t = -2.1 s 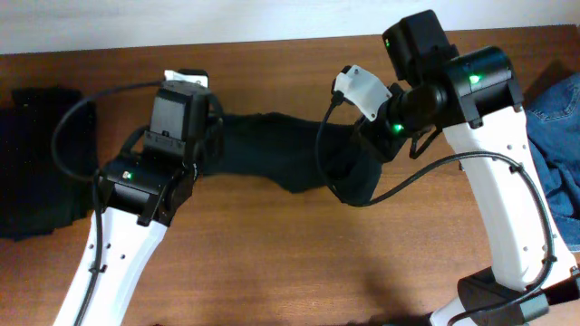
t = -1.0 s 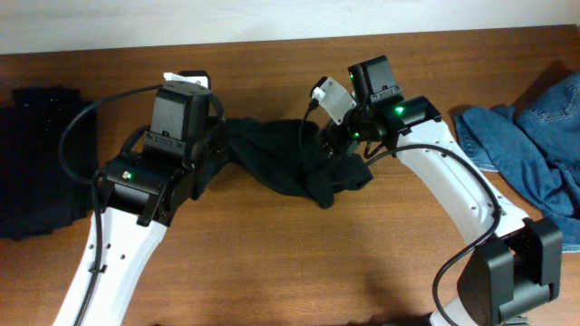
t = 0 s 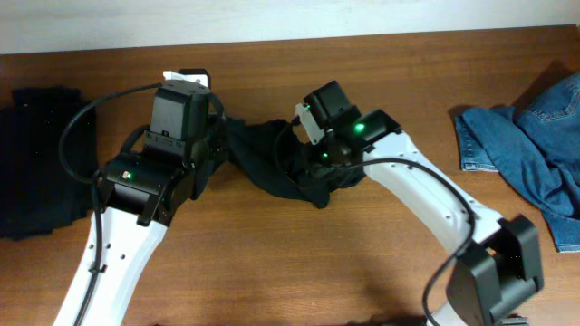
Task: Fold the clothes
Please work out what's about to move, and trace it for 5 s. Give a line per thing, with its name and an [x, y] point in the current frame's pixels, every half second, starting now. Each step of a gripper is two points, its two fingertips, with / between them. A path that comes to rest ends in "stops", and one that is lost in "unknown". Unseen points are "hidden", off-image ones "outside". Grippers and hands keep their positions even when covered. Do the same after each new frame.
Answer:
robot's right gripper: [304, 163]/[325, 151] [297, 157]/[315, 150] [288, 161]/[307, 155] [286, 165]/[305, 160] [282, 160]/[301, 156] [285, 161]/[305, 158] [292, 161]/[312, 157] [291, 175]/[311, 171] [283, 183]/[302, 174] [282, 179]/[300, 168] [286, 177]/[303, 167]

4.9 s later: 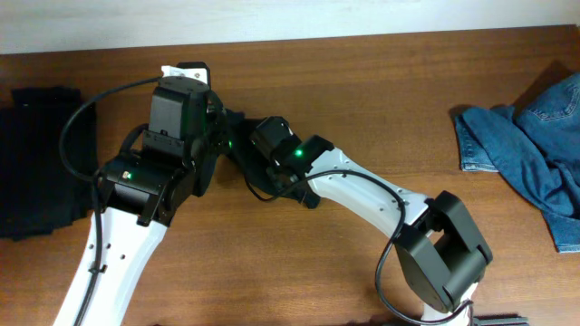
black T-shirt: [266, 160] [265, 158] [268, 155] [284, 141] [296, 113] [302, 115] [325, 136] [325, 156] [319, 174] [316, 185] [320, 141]
robot's left gripper: [203, 112]/[203, 112] [202, 110]/[202, 110] [202, 109]/[202, 109] [203, 106]/[203, 106] [186, 69]/[186, 69] [176, 77]/[176, 77] [157, 110]/[157, 110] [167, 126]/[167, 126] [173, 154]/[173, 154] [170, 162]/[170, 162] [172, 110]/[172, 110]
robot's right gripper: [285, 176]/[302, 165] [298, 171]/[299, 171] [307, 143]/[308, 143] [364, 104]/[364, 104] [407, 84]/[407, 84] [420, 73]/[421, 73] [468, 81]/[468, 81] [463, 99]/[464, 99] [458, 128]/[458, 128] [455, 139]/[455, 139] [456, 102]/[457, 102]

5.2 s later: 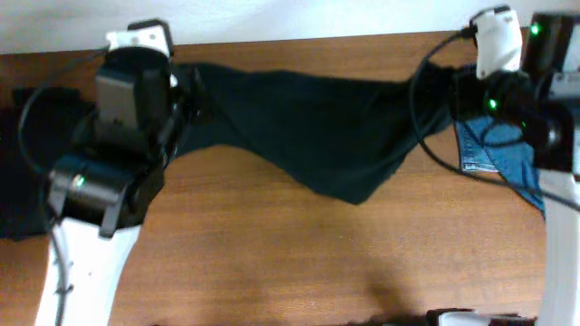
black T-shirt: [321, 124] [317, 60] [303, 67] [293, 95] [288, 111] [283, 125] [282, 133] [281, 141] [281, 145] [281, 142] [289, 136]
robot's left gripper: [179, 69]/[179, 69] [156, 3]/[156, 3] [176, 48]/[176, 48] [183, 91]/[183, 91] [179, 116]/[179, 116] [176, 145]/[176, 145] [180, 163]/[180, 163] [185, 185]/[185, 185] [190, 193]/[190, 193] [191, 191]/[191, 191] [177, 140]/[177, 140]
robot's right gripper: [452, 69]/[453, 69] outside [411, 32]/[411, 32] [404, 71]/[404, 71] [397, 110]/[397, 110] [389, 141]/[390, 141] [387, 164]/[387, 164] [386, 177]/[387, 177] [386, 180]/[387, 180] [386, 175]/[386, 175] [398, 132]/[398, 132]

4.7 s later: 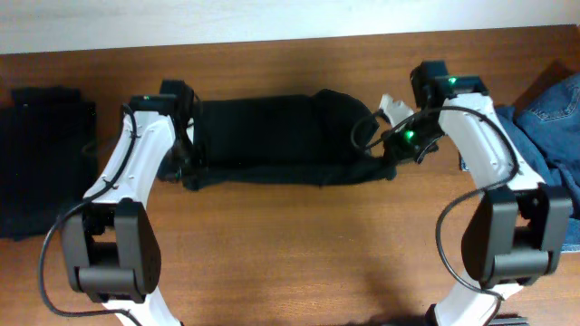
black T-shirt: [281, 140] [294, 133] [303, 206] [316, 223] [316, 225] [314, 213] [311, 200] [305, 179] [298, 155] [293, 152] [292, 152]
robot's left gripper: [190, 179]/[190, 179] [160, 127]/[160, 127] [142, 175]/[142, 175] [147, 190]/[147, 190] [149, 200]/[149, 200] [149, 211]/[149, 211] [162, 184]/[162, 184] [177, 135]/[177, 135] [192, 102]/[192, 102] [183, 102]/[216, 89] [188, 98]/[218, 90]
robot's right gripper: [386, 161]/[386, 161] [407, 132]/[408, 132] [441, 165]/[441, 165] [454, 192]/[455, 192] [457, 193]/[457, 193] [457, 194]/[457, 194] [446, 161]/[446, 161] [421, 112]/[422, 112] [401, 85]/[402, 85] [376, 72]/[415, 64] [373, 93]/[412, 85]

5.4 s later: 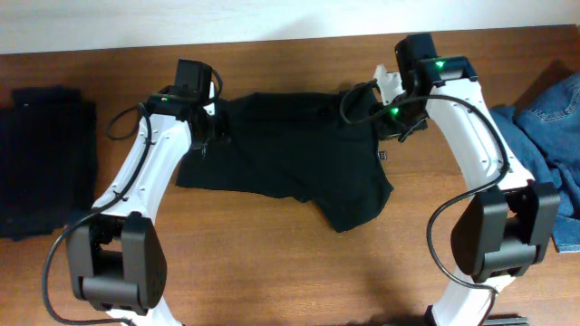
black T-shirt: [292, 152] [292, 152] [292, 152] [292, 152] [292, 155] [292, 158] [294, 169] [295, 175] stops
robot's left gripper: [213, 137]/[219, 135] [213, 158]/[216, 157] [213, 170]/[215, 169] [212, 172]/[215, 172] [211, 178]/[213, 177] [206, 198]/[208, 198] [200, 221]/[203, 221] [190, 181]/[199, 180] [190, 142]/[206, 138] [200, 154]/[216, 151] [200, 151]/[216, 148]
robot's right gripper: [374, 134]/[379, 133] [363, 150]/[363, 150] [356, 169]/[356, 169] [359, 176]/[359, 176] [367, 181]/[367, 181] [376, 184]/[376, 184] [383, 198]/[384, 197] [368, 165]/[382, 163] [352, 109]/[383, 104] [352, 120]/[368, 117] [340, 112]/[358, 106]

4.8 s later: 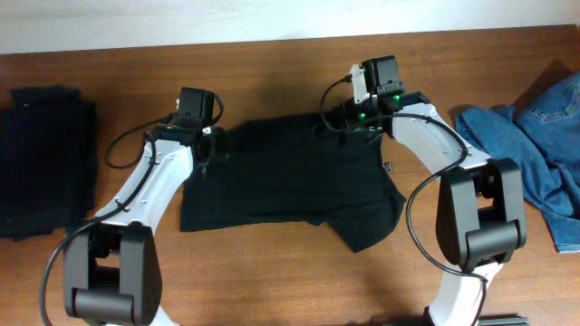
black T-shirt: [295, 175] [295, 175] [295, 175] [295, 175] [295, 175] [295, 175] [295, 175] [294, 174] [288, 171] [279, 166] [279, 166]
robot's left gripper: [201, 152]/[216, 148] [201, 153]/[219, 149] [201, 152]/[219, 148] [202, 151]/[219, 147] [200, 157]/[220, 153] [195, 149]/[215, 145] [193, 153]/[205, 150] [201, 143]/[201, 143] [184, 108]/[184, 108] [173, 102]/[177, 100] [184, 105]/[189, 103]
robot's right gripper: [342, 116]/[360, 112] [341, 116]/[358, 109] [350, 118]/[355, 116] [351, 125]/[351, 125] [351, 129]/[351, 129] [351, 129]/[351, 129] [351, 129]/[351, 129] [351, 130]/[351, 130] [351, 130]/[351, 130] [351, 130]/[351, 130] [346, 132]/[356, 128]

